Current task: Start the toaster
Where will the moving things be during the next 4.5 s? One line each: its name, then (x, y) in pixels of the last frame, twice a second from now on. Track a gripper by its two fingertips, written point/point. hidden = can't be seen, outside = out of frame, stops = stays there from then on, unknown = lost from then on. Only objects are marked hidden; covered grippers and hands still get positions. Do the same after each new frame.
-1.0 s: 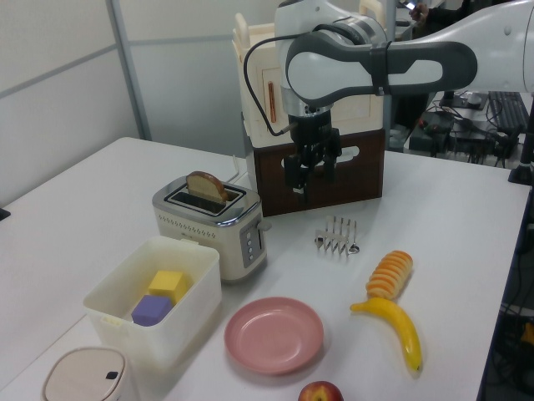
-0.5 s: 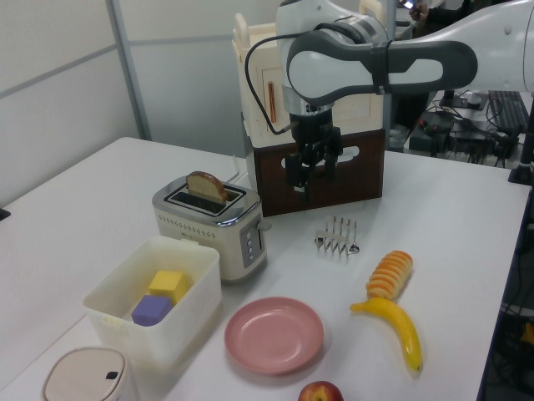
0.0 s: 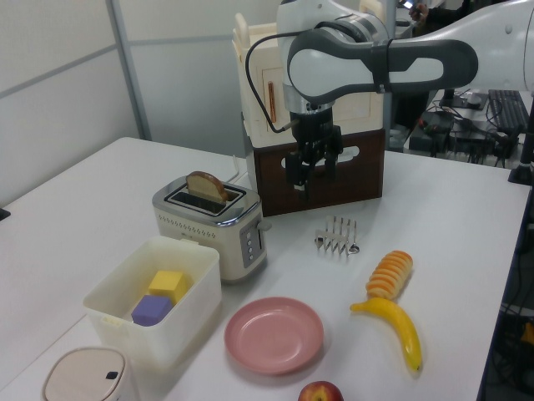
gray toaster lever: (264, 225) (264, 225) (264, 225) (264, 225) (264, 225) (264, 225) (266, 238) (266, 238) (264, 225) (264, 225)
gripper: (330, 179)/(305, 198) (331, 179)/(306, 199) (332, 180)/(310, 200) (329, 183)/(314, 201) (303, 200)/(303, 200) (278, 214)/(278, 214) (266, 235)/(266, 235) (265, 237)/(264, 238) (297, 198)/(295, 200) (322, 176)/(307, 193)

